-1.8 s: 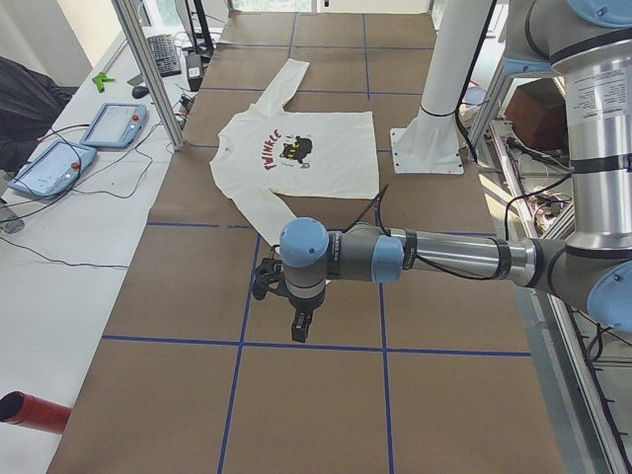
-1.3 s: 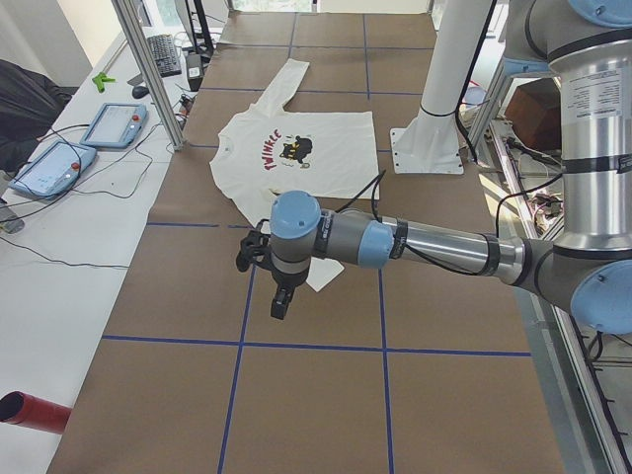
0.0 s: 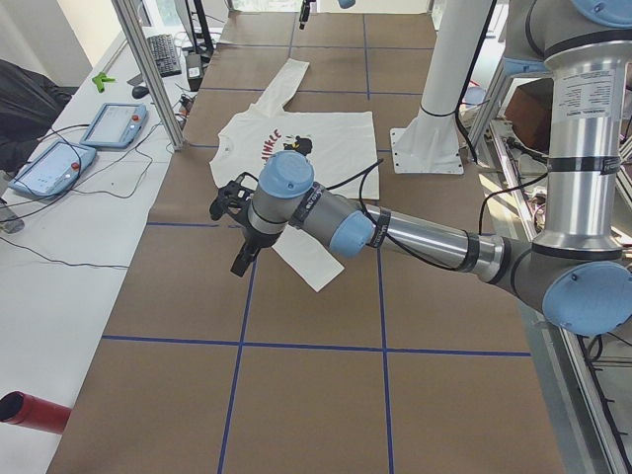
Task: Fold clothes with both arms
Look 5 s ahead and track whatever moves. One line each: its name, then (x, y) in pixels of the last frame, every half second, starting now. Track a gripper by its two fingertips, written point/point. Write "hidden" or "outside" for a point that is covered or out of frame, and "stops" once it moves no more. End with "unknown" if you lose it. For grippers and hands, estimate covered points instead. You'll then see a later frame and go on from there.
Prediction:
robot's right gripper: (300, 33)/(300, 27) (291, 52)/(291, 46) (289, 61)/(289, 56) (291, 64)/(292, 59) (291, 64)/(291, 59) (289, 62)/(289, 62) (285, 58)/(285, 58) (278, 59)/(278, 59) (266, 79)/(266, 79) (258, 123)/(258, 123) (256, 144)/(256, 144)

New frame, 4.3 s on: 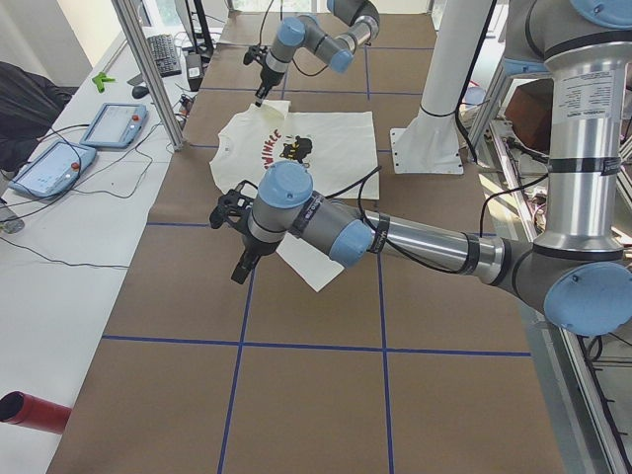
robot's left gripper: (240, 278)/(259, 248) (239, 281)/(258, 252) (239, 282)/(258, 252) (239, 283)/(258, 253) (234, 271)/(256, 243) (247, 256)/(270, 233) (281, 263)/(300, 240) (314, 270)/(329, 248) (332, 273)/(344, 253) (336, 276)/(345, 262) (338, 274)/(343, 266)
robot's right gripper: (258, 108)/(258, 108) (256, 141)/(256, 141) (258, 150)/(258, 150) (254, 152)/(259, 147) (241, 130)/(253, 118) (248, 81)/(255, 69) (267, 43)/(267, 32) (287, 26)/(285, 16) stops

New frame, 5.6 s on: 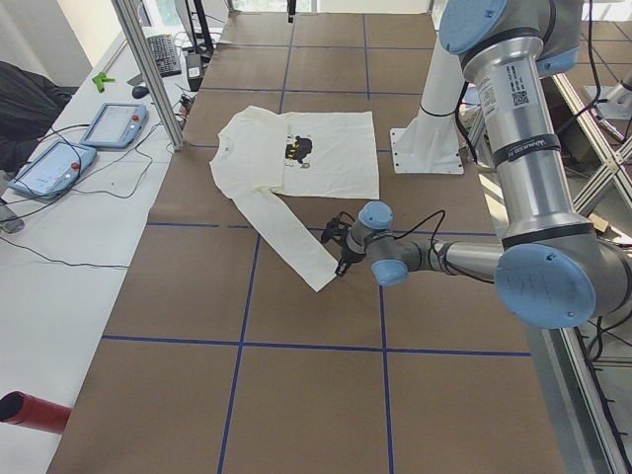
cream long-sleeved printed shirt: (292, 169) (292, 169) (292, 169) (292, 167) (292, 164) (292, 159) (293, 157) stops
robot's left gripper: (337, 274)/(342, 266) (337, 274)/(342, 266) (338, 269)/(339, 269) (331, 254)/(332, 253) (290, 215)/(291, 214) (248, 174)/(249, 174) (242, 117)/(243, 117) (277, 102)/(277, 101) (283, 104)/(284, 104) (280, 101)/(284, 96) (275, 113)/(287, 97)

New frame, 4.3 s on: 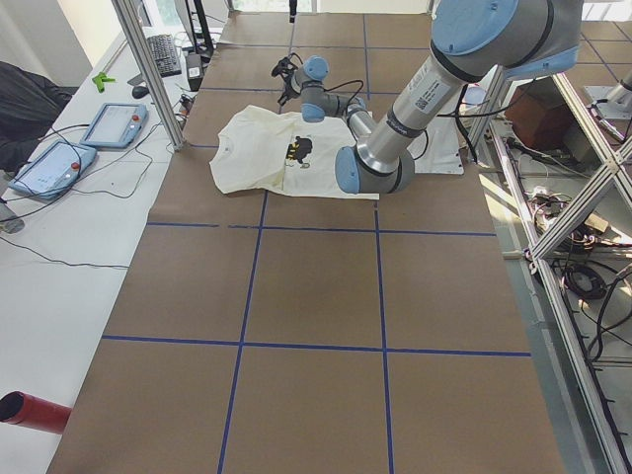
robot's left gripper: (281, 101)/(283, 99) (278, 107)/(288, 92) (267, 130)/(282, 116) (263, 159)/(282, 145) (264, 165)/(284, 151) stops
robot's right gripper: (292, 23)/(291, 13) (289, 27)/(287, 17) (280, 55)/(278, 46) (273, 96)/(272, 82) (276, 126)/(275, 112) (282, 131)/(278, 119) (284, 129)/(280, 118) (288, 130)/(283, 120) (287, 127)/(284, 122) (287, 123)/(286, 123) (286, 116)/(286, 115)

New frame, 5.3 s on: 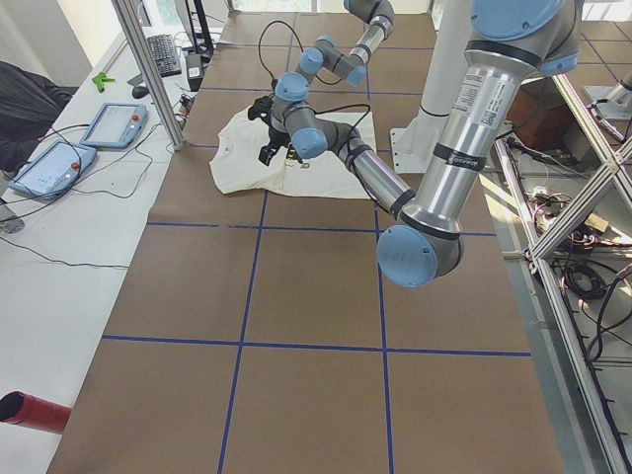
robot's left gripper: (267, 164)/(284, 148) (267, 163)/(284, 147) (267, 159)/(284, 143) (281, 156)/(295, 136) (315, 161)/(321, 140) (351, 178)/(350, 158) (367, 186)/(365, 174) (369, 196)/(367, 184) (371, 197)/(370, 186) (374, 198)/(373, 187) (375, 200)/(374, 189)
robot's right gripper: (284, 116)/(281, 108) (279, 112)/(273, 95) (280, 116)/(277, 102) (298, 112)/(299, 100) (330, 104)/(335, 96) (349, 104)/(355, 98) stops

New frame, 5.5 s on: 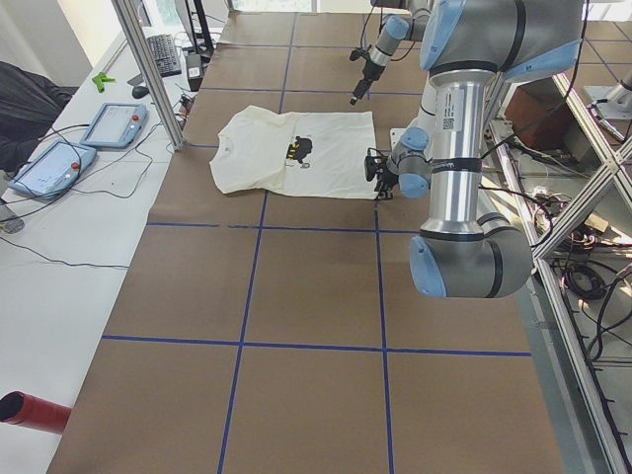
robot's left gripper: (377, 200)/(376, 191) (378, 200)/(377, 192) (378, 199)/(378, 194) (378, 195)/(377, 194) (378, 191)/(378, 190) (378, 190)/(378, 190) (378, 190)/(378, 190) (378, 190)/(378, 189) (379, 189)/(379, 189) (379, 188)/(379, 188) (379, 181)/(379, 181)
robot's right gripper: (352, 105)/(358, 99) (351, 105)/(358, 99) (351, 105)/(358, 99) (352, 106)/(358, 100) (365, 111)/(371, 104) (370, 114)/(374, 108) (370, 116)/(374, 110) (369, 116)/(373, 111) (368, 116)/(371, 112) (368, 115)/(368, 114) (364, 110)/(364, 110)

